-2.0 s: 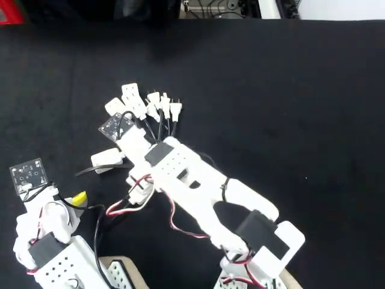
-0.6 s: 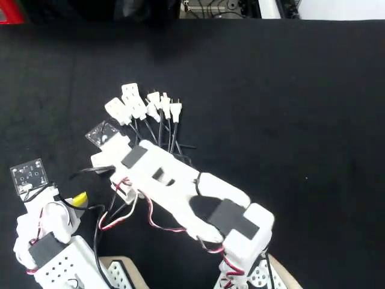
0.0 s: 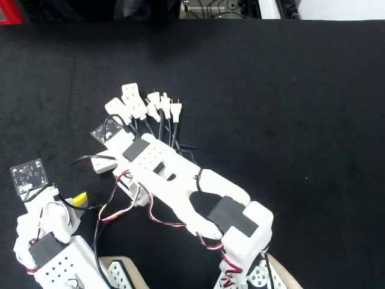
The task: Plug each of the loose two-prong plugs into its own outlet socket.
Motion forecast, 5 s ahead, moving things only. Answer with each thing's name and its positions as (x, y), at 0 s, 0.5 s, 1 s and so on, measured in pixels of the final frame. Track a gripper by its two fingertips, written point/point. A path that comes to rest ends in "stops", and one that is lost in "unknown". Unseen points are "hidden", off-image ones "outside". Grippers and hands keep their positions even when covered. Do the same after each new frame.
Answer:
white outlet socket with black cord: (141, 195) (208, 172) (275, 149) hidden hidden hidden (225, 78) (227, 74) stops
left gripper: (85, 192)/(87, 199) (85, 192)/(87, 199) (85, 192)/(87, 199) (85, 192)/(87, 199) (85, 192)/(87, 199) (84, 191)/(86, 198) (85, 190)/(87, 197) (88, 190)/(90, 197) (89, 190)/(91, 197) (102, 173)/(105, 181) (117, 157)/(119, 164)
right gripper: (140, 202)/(150, 185) (207, 178)/(219, 163) (275, 154)/(287, 141) (280, 98)/(293, 89) (241, 71)/(255, 64) (223, 79)/(237, 71) (219, 84)/(236, 75) (214, 86)/(237, 75) (256, 75)/(278, 69) (282, 110)/(301, 108) (279, 143)/(296, 140)

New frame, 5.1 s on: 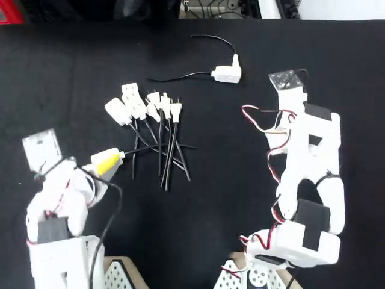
white outlet socket with black cord: (108, 160) (109, 161) (112, 169) (115, 177) (115, 178) (115, 178) (111, 178) (86, 178) (61, 177) (51, 191) (50, 205)
left gripper: (120, 154)/(122, 161) (104, 164)/(126, 155) (91, 165)/(117, 153) (82, 169)/(97, 161) (98, 171)/(96, 171) (117, 175)/(105, 175) (120, 181)/(106, 174) (95, 174)/(83, 171) (70, 167)/(61, 169) (53, 164)/(51, 174) (43, 173)/(46, 186)
right gripper: (279, 149)/(295, 146) (276, 153)/(292, 150) (275, 155)/(291, 152) (278, 158)/(294, 154) stops

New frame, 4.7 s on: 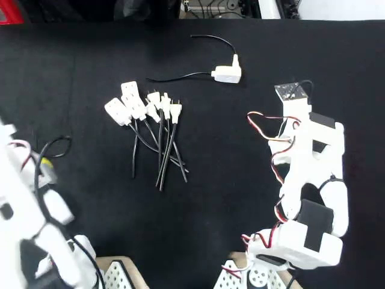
white outlet socket with black cord: (57, 206) (45, 205) (38, 205) (38, 203) (42, 199) hidden (48, 199) hidden hidden hidden (59, 176)
left gripper: (52, 166)/(56, 180) (38, 178)/(39, 190) (19, 199)/(18, 210) (15, 218)/(11, 224) (48, 213)/(40, 215) (82, 201)/(69, 209) (54, 217)/(41, 208) (55, 207)/(44, 200) (67, 188)/(58, 190) (79, 169)/(72, 179) (69, 163)/(60, 175)

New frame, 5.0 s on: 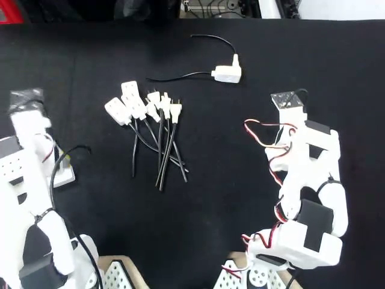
white outlet socket with black cord: (59, 176) (59, 176) (58, 176) (58, 175) (57, 172) (52, 167) (48, 166) (43, 166) (101, 176) (109, 179) (98, 164)
left gripper: (69, 163)/(60, 175) (63, 183)/(49, 172) (63, 183)/(50, 171) (63, 182)/(51, 169) (63, 178)/(51, 165) (60, 171)/(48, 159) (59, 171)/(46, 159) (57, 172)/(44, 160) (115, 180)/(102, 170) (123, 184)/(110, 172) (105, 169)/(93, 157)

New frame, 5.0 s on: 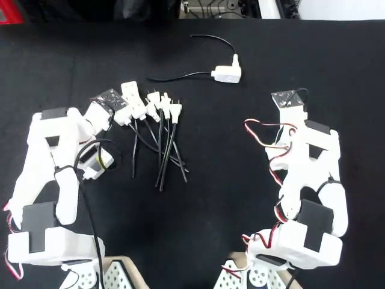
white two-prong plug with black cord: (176, 113) (176, 113) (176, 113) (176, 113) (176, 113) (176, 113) (176, 113) (177, 119) (182, 125) hidden hidden
left gripper: (105, 169)/(93, 157) (102, 174)/(93, 165) (99, 180)/(92, 173) (99, 184)/(93, 179) (101, 186)/(96, 182) (104, 189)/(98, 186) stops
right gripper: (278, 165)/(294, 162) (247, 156)/(265, 152) (217, 147)/(236, 142) (196, 138)/(214, 133) (181, 130)/(199, 124) (167, 121)/(183, 115) (169, 116)/(183, 112) (172, 122)/(183, 119) (176, 129)/(186, 125) (180, 155)/(185, 147) (184, 169)/(187, 160)

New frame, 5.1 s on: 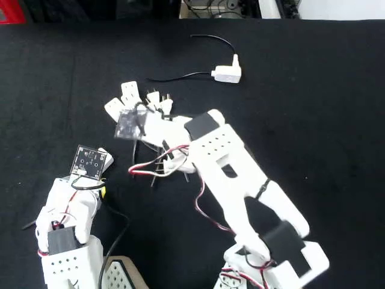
white two-prong plug with black cord: hidden hidden (168, 167) (159, 164) (153, 165) (153, 159) (162, 174) (171, 172) (180, 175) (186, 179) (188, 182)
right gripper: (185, 169)/(188, 160) (180, 178)/(187, 170) (170, 170)/(174, 163) (162, 169)/(164, 160) (156, 170)/(158, 161) (153, 166)/(157, 155) (161, 172)/(167, 162) (169, 178)/(177, 166) (177, 184)/(185, 171) (182, 185)/(189, 174) (183, 187)/(191, 176)

